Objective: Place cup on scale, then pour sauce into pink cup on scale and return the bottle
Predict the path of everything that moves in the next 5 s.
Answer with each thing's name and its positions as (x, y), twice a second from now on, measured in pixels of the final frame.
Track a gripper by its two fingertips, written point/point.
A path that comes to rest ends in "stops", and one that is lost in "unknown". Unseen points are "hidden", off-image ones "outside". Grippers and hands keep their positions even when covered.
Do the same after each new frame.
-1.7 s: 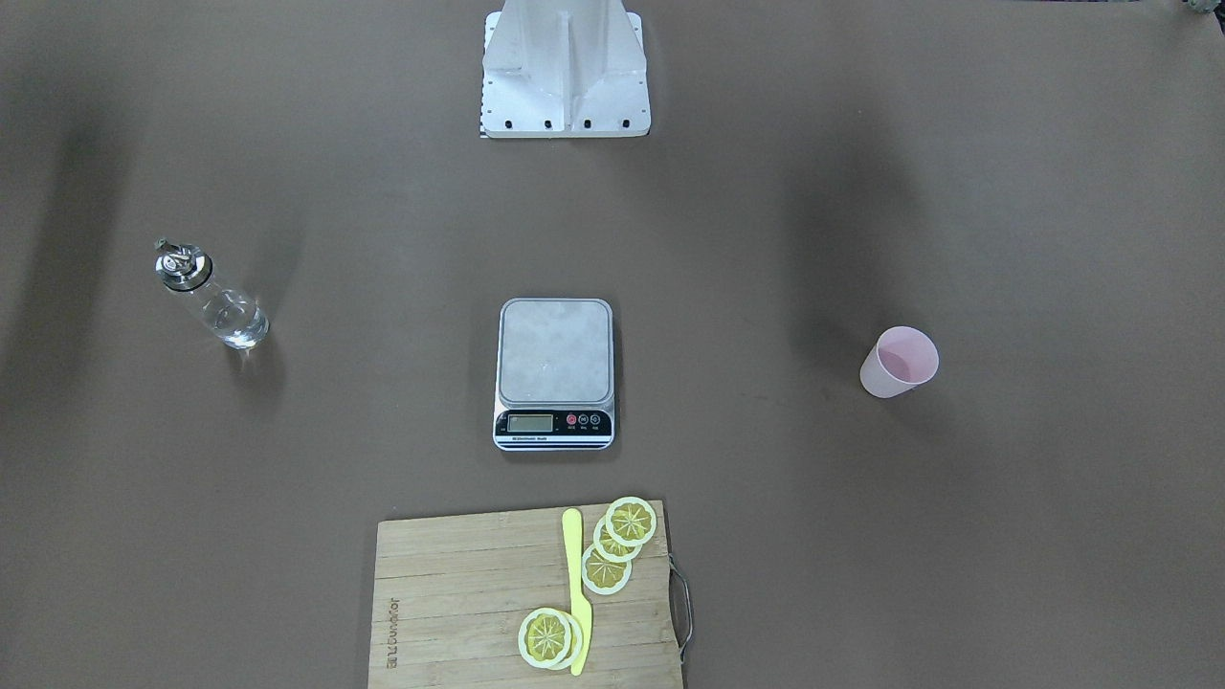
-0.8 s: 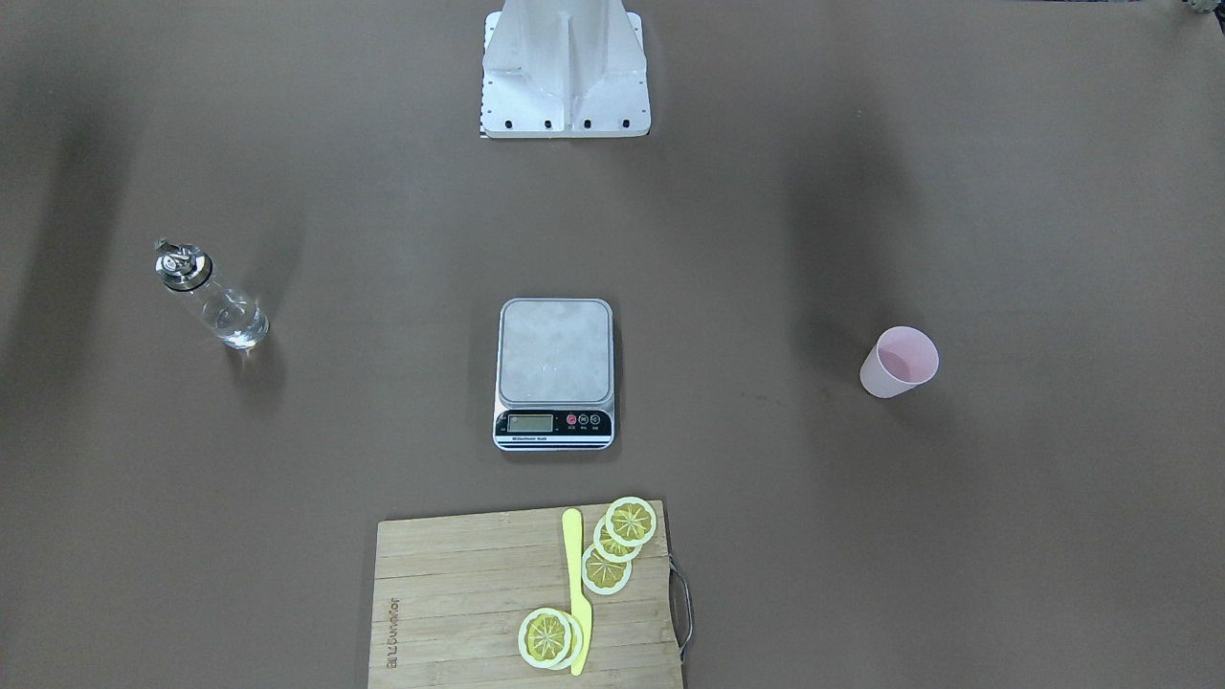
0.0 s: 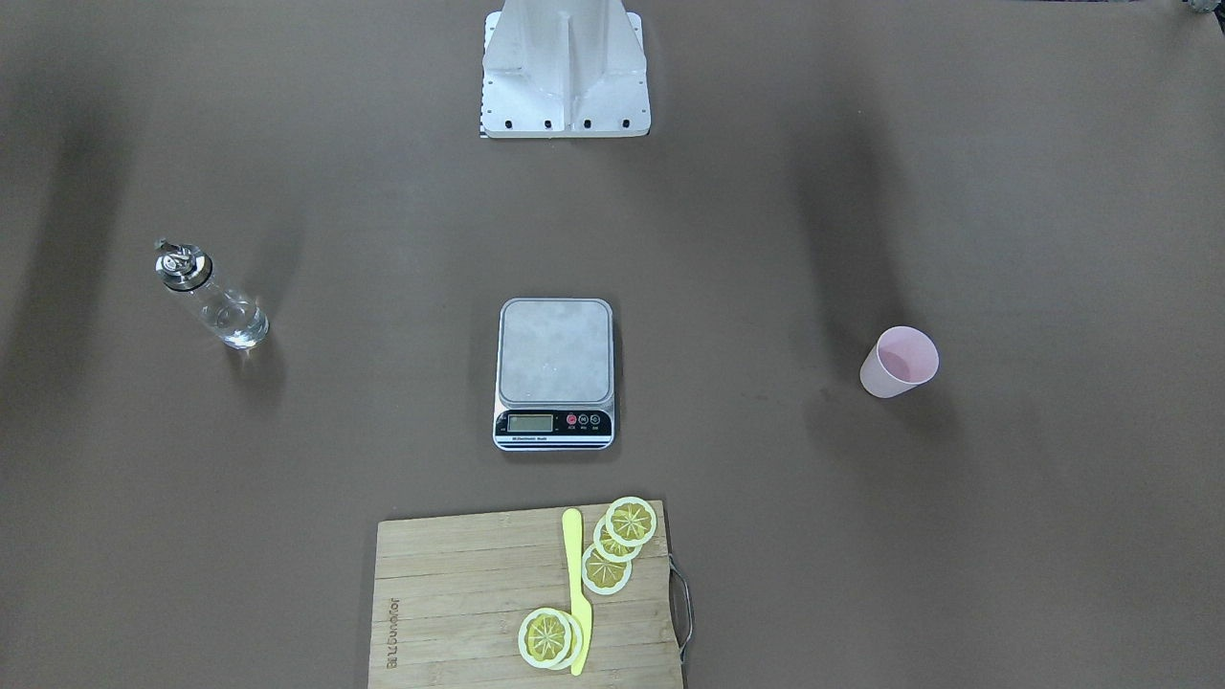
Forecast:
pink plastic cup: (898, 362) (898, 362) (898, 362) (898, 362) (898, 362) (898, 362) (896, 362) (889, 363) (799, 341) (688, 328) (568, 322)
robot's left gripper: outside (1204, 259)/(1143, 241) (1101, 314)/(1031, 306) (1035, 334)/(967, 331) (985, 345)/(926, 341) (969, 356)/(922, 353) (954, 365)/(913, 363) (926, 365)/(916, 364) (853, 348)/(851, 348) (682, 305)/(680, 305) (604, 325)/(602, 325)

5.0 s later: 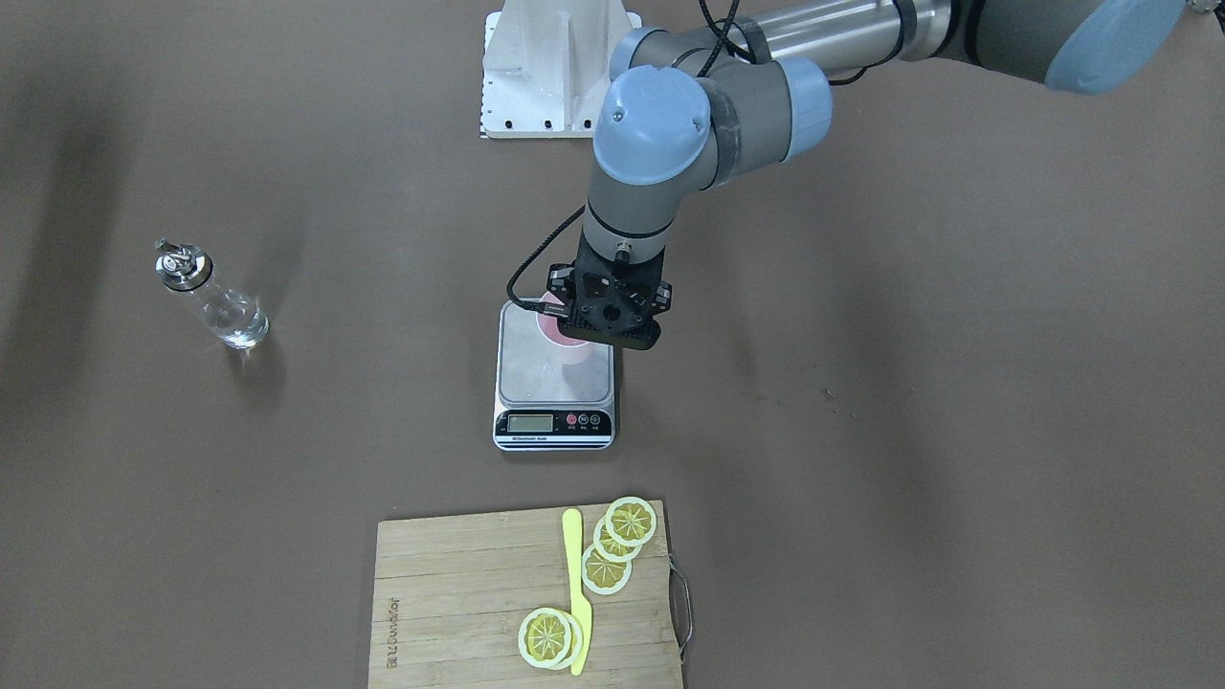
robot's left gripper: (603, 325)/(602, 325) (581, 325)/(580, 324) (585, 328)/(574, 325) (654, 332)/(579, 317) (812, 309)/(735, 290) (907, 311)/(829, 291) (920, 311)/(841, 293) (937, 315)/(858, 299) (946, 318)/(867, 304) (959, 322)/(878, 308) (958, 323)/(877, 309)
robot's right gripper: outside outside outside outside outside outside outside outside (66, 209)/(20, 261) (126, 226)/(78, 273) (168, 240)/(119, 283)

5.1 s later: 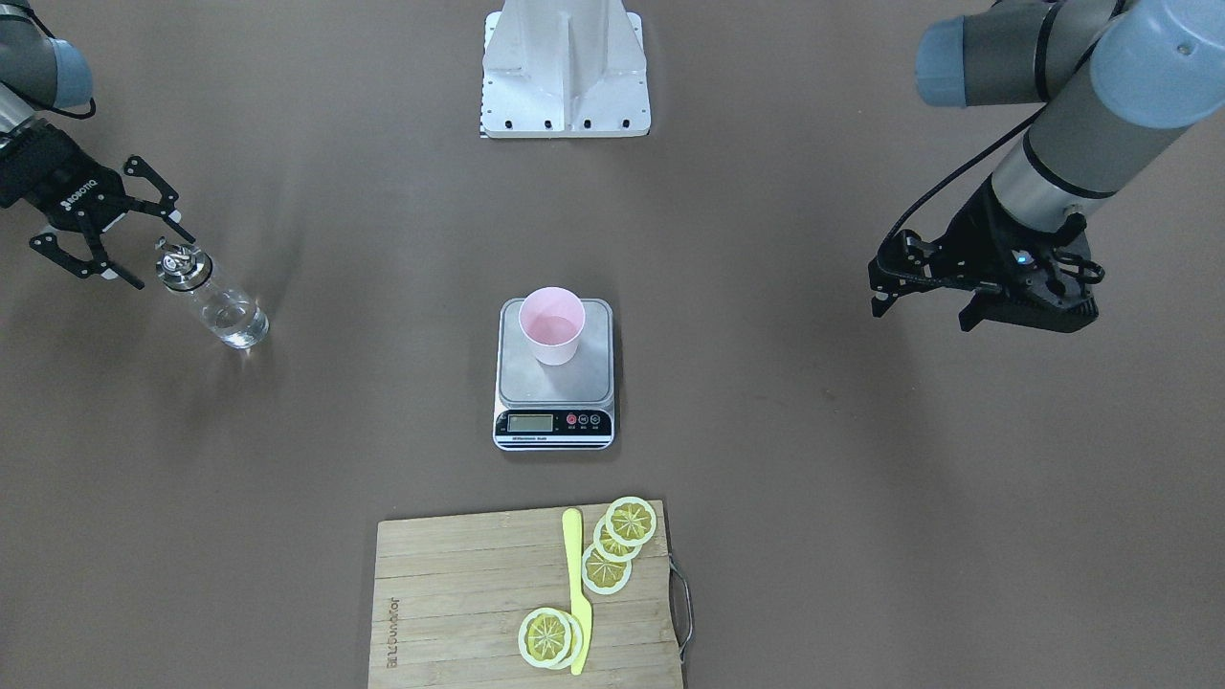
clear glass sauce bottle with metal spout: (214, 299) (214, 300) (221, 300) (226, 302) (218, 306) (214, 307) (228, 312) (262, 321) (313, 307) (369, 286) (424, 264)
robot's left gripper: (959, 324)/(878, 310) (963, 328)/(882, 315) (963, 329)/(881, 316) (963, 329)/(881, 316) (962, 328)/(880, 316) (960, 327)/(879, 315) (957, 324)/(874, 313) (962, 325)/(879, 314) (992, 335)/(907, 318) (1041, 340)/(954, 318) (1155, 342)/(1064, 324)
robot's right gripper: (189, 244)/(141, 285) (211, 264)/(160, 302) (238, 276)/(188, 314) (258, 284)/(209, 322) (256, 306)/(215, 340) (254, 308)/(213, 342) (259, 310)/(217, 345) (294, 327)/(250, 361) (377, 314)/(328, 339) (442, 281)/(399, 297) (438, 279)/(400, 293)

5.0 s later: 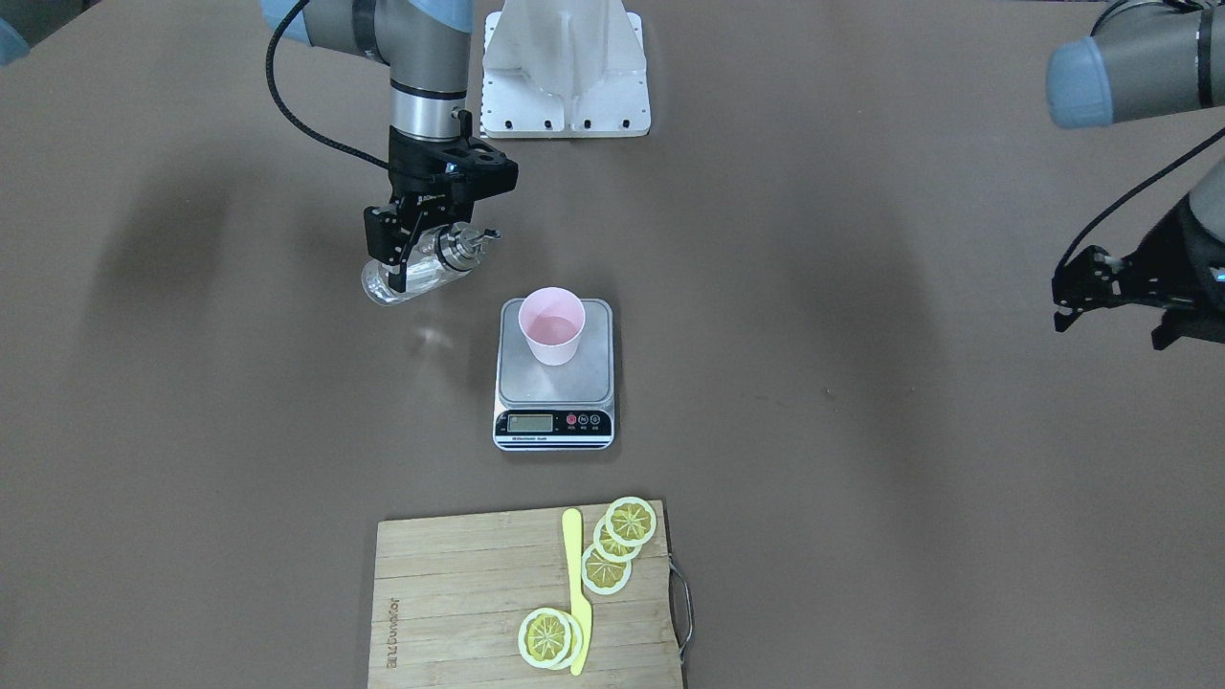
clear glass sauce bottle with metal spout: (425, 264) (434, 277) (442, 290) (438, 293) (430, 293) (419, 290) (412, 289) stops
robot's left gripper: (1156, 342)/(1065, 324) outside/(1202, 338) outside outside stops
robot's right gripper: (438, 279)/(400, 293) (451, 292)/(416, 307) (450, 302)/(419, 319) (446, 306)/(418, 325) (427, 300)/(402, 321) (411, 292)/(390, 314) (403, 298)/(386, 321) (396, 295)/(381, 319) stops

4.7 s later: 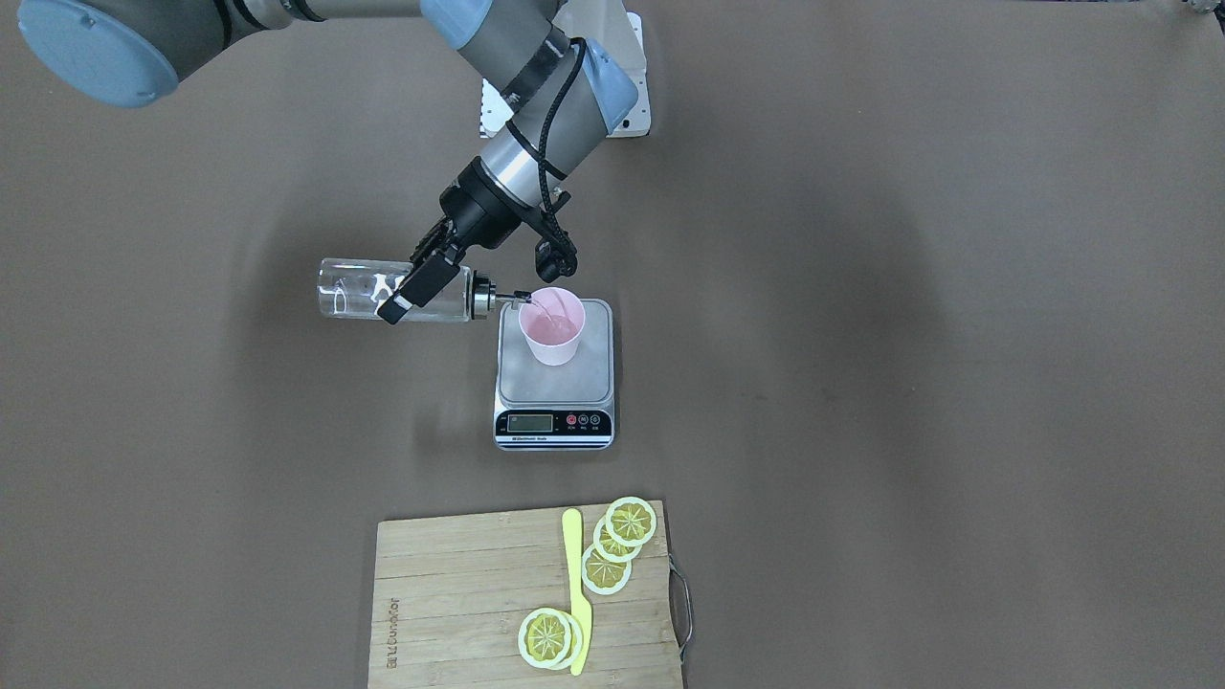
clear glass sauce bottle with metal spout: (410, 291) (405, 289) (401, 287) (382, 284) (310, 281) (246, 289) (190, 307) (135, 324) (112, 332) (89, 341) (80, 345)
robot's right gripper: (393, 296)/(382, 321) (390, 296)/(380, 321) (392, 294)/(380, 317) (389, 295)/(367, 315) (330, 291)/(288, 311) (264, 302)/(208, 324) (243, 312)/(181, 331) (181, 336)/(120, 354) (134, 353)/(76, 372) stops

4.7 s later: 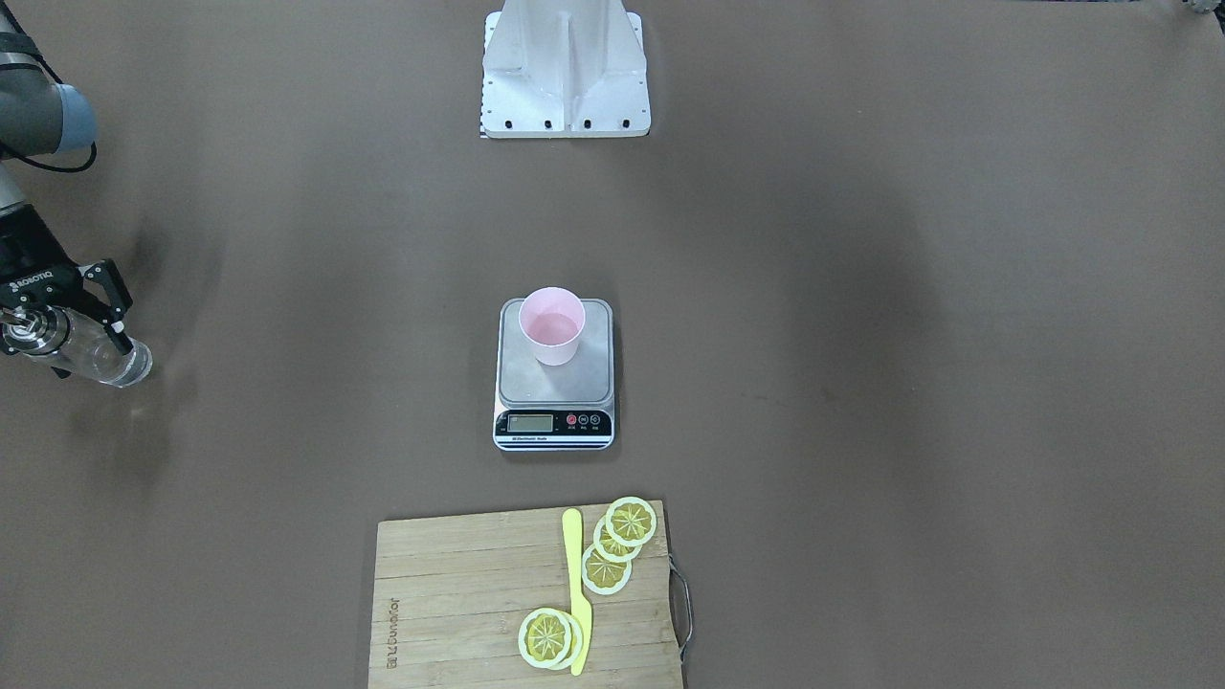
robot's right gripper: (124, 354)/(70, 374) (125, 355)/(70, 375) (124, 357)/(69, 377) (128, 355)/(71, 376) (138, 337)/(62, 367) (114, 289)/(38, 320) (49, 243)/outside outside outside outside outside

